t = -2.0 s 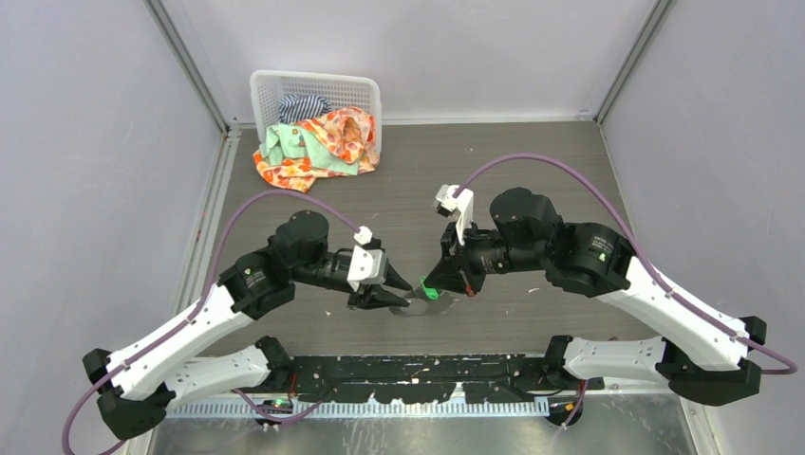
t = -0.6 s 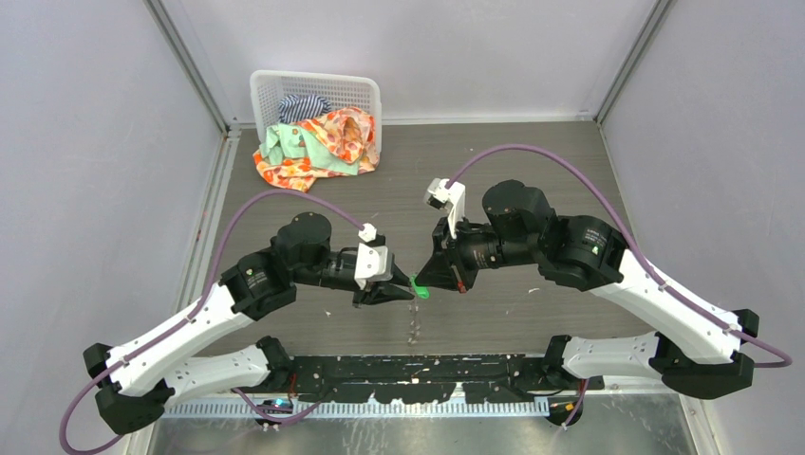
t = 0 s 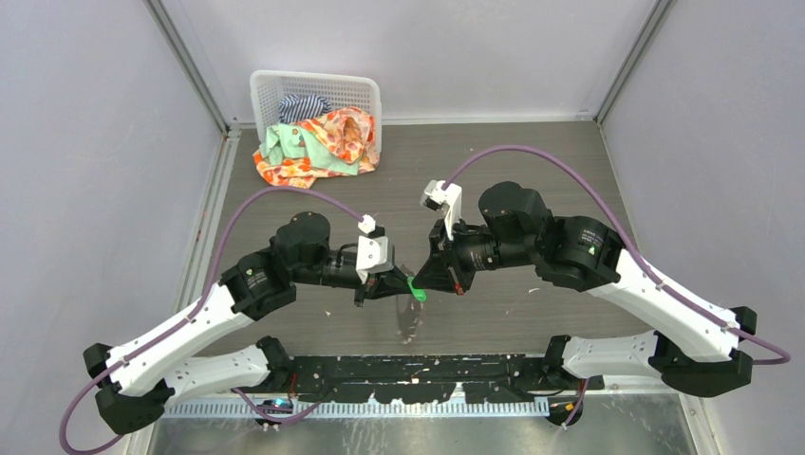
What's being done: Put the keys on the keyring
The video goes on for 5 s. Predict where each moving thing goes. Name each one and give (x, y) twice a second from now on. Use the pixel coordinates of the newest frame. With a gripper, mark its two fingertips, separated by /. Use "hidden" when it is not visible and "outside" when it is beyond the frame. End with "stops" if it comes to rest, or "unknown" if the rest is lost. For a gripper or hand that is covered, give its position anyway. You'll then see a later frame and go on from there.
key with green tag: (418, 292) (422, 289) (425, 288) (434, 292) (431, 294) (429, 297) (427, 297) (422, 297) stops
large metal keyring: (409, 308) (419, 309) (422, 297) (426, 301) (418, 299) (412, 298) stops
robot's right gripper: (414, 282)/(414, 282) (418, 278)/(418, 278) (423, 278)/(423, 278) (434, 281)/(434, 281) (434, 283)/(434, 283) (430, 287)/(430, 287) (426, 288)/(426, 288) (437, 292)/(445, 276) (422, 279)/(428, 262) (419, 284)/(421, 273) (417, 280)/(418, 278)

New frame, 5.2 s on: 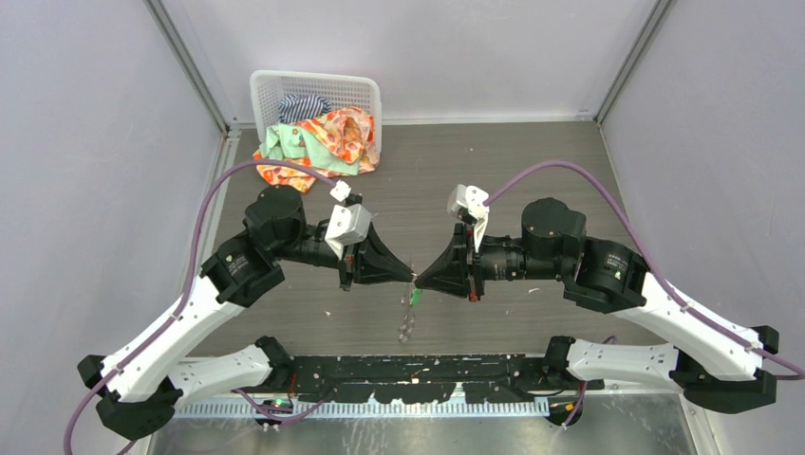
key with green tag: (416, 297) (418, 295) (419, 302) (417, 306) (417, 309) (416, 310) (411, 310) (416, 311) (422, 293) (424, 268) (425, 262)
large metal keyring: (409, 305) (410, 294) (408, 310) (410, 311) (414, 312) (408, 307) (401, 320) (402, 320) (419, 285) (418, 266) (419, 262)
robot's left gripper: (413, 275)/(412, 276) (411, 266)/(408, 283) (408, 282)/(404, 294) (407, 286)/(405, 292) (405, 291)/(402, 299) (409, 285)/(403, 300) (409, 292)/(407, 297) (407, 297)/(406, 298) (417, 266)/(416, 266) (414, 244)/(414, 245) (414, 239)/(414, 240)
robot's right gripper: (417, 279)/(417, 279) (417, 278)/(417, 278) (415, 288)/(415, 288) (413, 292)/(413, 292) (416, 295)/(416, 295) (417, 297)/(417, 297) (410, 298)/(410, 298) (408, 302)/(409, 299) (413, 282)/(419, 265) (432, 266)/(438, 253) (419, 262)/(422, 256)

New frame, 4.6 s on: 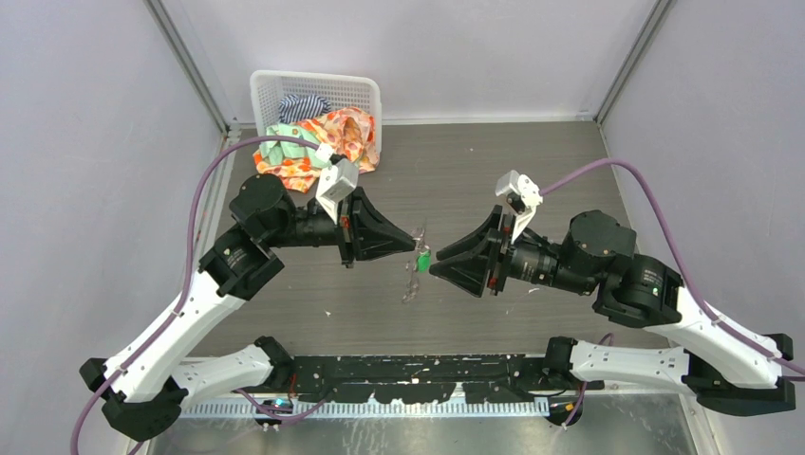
key with green tag: (424, 261) (425, 262) (423, 260) (416, 257) (417, 250) (417, 223) (411, 207) (428, 197) (470, 173) hidden hidden
large metal keyring: (416, 263) (420, 261) (419, 261) (411, 265) (409, 263) (410, 238) (404, 220) (410, 220) (434, 212) (421, 214) (394, 224)
robot's left gripper: (414, 241)/(414, 242) (414, 238)/(414, 239) (414, 237)/(414, 238) (411, 236)/(411, 236) (411, 234)/(411, 235) (405, 207)/(405, 207) (400, 196)/(400, 196) (400, 195)/(400, 195) (375, 185)/(397, 232) (376, 238)/(374, 285) (387, 247)/(386, 273)
robot's right gripper: (430, 266)/(435, 253) (419, 258)/(422, 254) (425, 246)/(425, 246) (418, 244)/(418, 244) (410, 256)/(428, 226) (419, 262)/(447, 230) (385, 274)/(420, 242) (401, 239)/(408, 235) (424, 225)/(430, 222) (416, 218)/(421, 220) (394, 219)/(396, 223)

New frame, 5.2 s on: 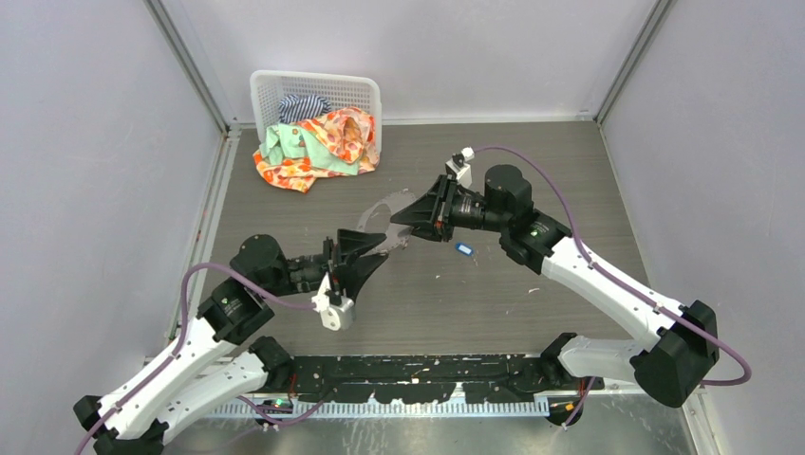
key with green tag: hidden hidden (410, 275) (413, 289) (416, 317) (417, 327) (408, 335) (409, 342) stops
large metal keyring: (389, 222) (388, 224) (396, 253) (396, 276) (403, 288) (404, 295) (400, 298) stops
robot's left gripper: (387, 238)/(389, 254) (388, 239)/(388, 240) (388, 252)/(389, 254) (396, 270)/(396, 271) (397, 272)/(397, 276) (384, 256)/(384, 282) (388, 262)/(386, 284) (390, 269)/(390, 273) (388, 273)/(388, 276) (387, 246)/(386, 290) (394, 249)/(396, 286)
robot's right gripper: (393, 220)/(395, 225) (395, 223)/(398, 230) (428, 228)/(440, 223) (408, 290)/(410, 260) (405, 277)/(405, 277) (415, 278)/(415, 278) (400, 279)/(400, 279) (399, 280)/(399, 280) (402, 283)/(402, 283) stops

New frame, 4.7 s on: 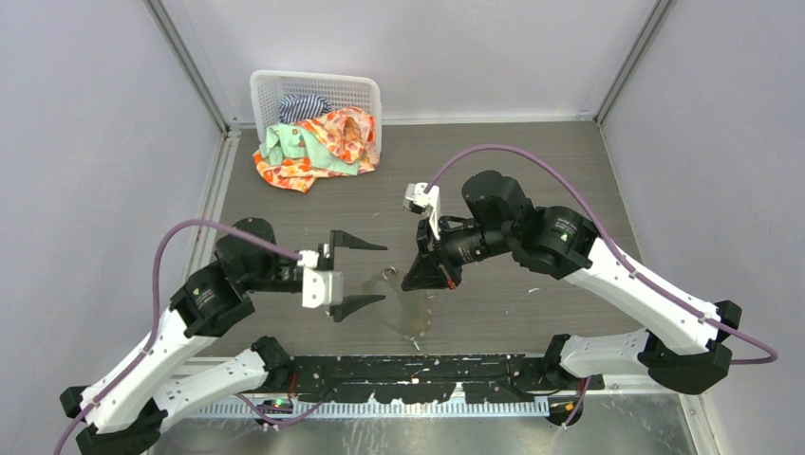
key with green tag: (416, 344) (414, 340) (411, 336) (410, 336) (409, 342) (412, 348) (415, 350) (417, 350) (414, 333) (402, 330) (399, 309)
robot's left gripper: (389, 250)/(387, 294) (393, 255)/(395, 277) (391, 262)/(392, 269) (393, 259)/(394, 271) (387, 246)/(390, 262) (391, 257)/(392, 269) (392, 272)/(391, 273) (389, 276)/(389, 277) (392, 280)/(392, 281) (399, 276)/(399, 277) (402, 266)/(402, 267)
robot's right gripper: (404, 284)/(404, 284) (404, 281)/(404, 281) (404, 278)/(404, 278) (405, 280)/(405, 280) (404, 283)/(404, 283) (405, 288)/(405, 288) (406, 290)/(406, 290) (406, 292)/(406, 291) (409, 294)/(411, 272) (419, 287)/(420, 256) (407, 277)/(408, 257)

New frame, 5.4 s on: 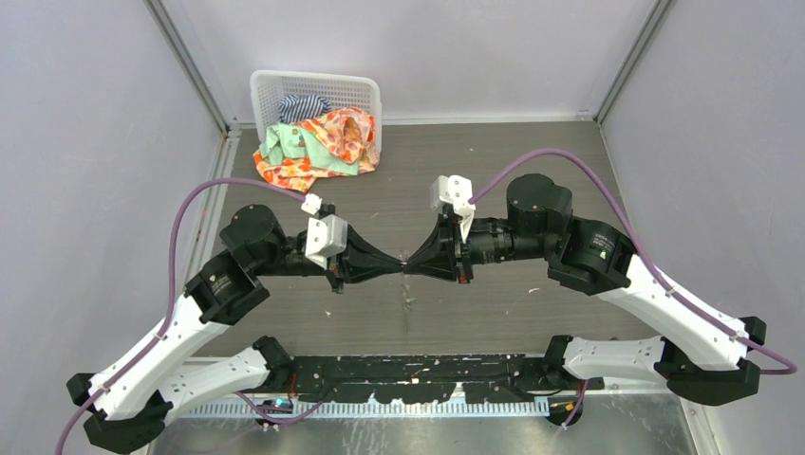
key with green tag: (409, 303) (410, 320) (409, 322) (407, 314) (404, 317) (399, 326) (403, 332) (397, 350) (401, 333) (399, 355) (405, 337)
large metal keyring: (406, 295) (408, 306) (409, 311) (408, 310) (404, 312) (398, 317) (394, 322) (388, 332) (391, 322) (393, 329) (396, 321)
robot's left gripper: (403, 266)/(403, 267) (403, 264)/(403, 277) (407, 271)/(407, 280) (406, 275)/(405, 283) (405, 279)/(405, 280) (397, 295)/(397, 296) (391, 303)/(391, 304) (387, 306)/(387, 307) (389, 304)/(389, 305) stops
robot's right gripper: (403, 266)/(404, 265) (409, 272)/(409, 272) (410, 278)/(410, 278) (407, 279)/(407, 279) (405, 280)/(405, 280) (422, 284)/(431, 237) (443, 233)/(478, 220) (459, 257)/(484, 260) (469, 250)/(491, 255) (465, 245)/(485, 250) (464, 249)/(475, 252)

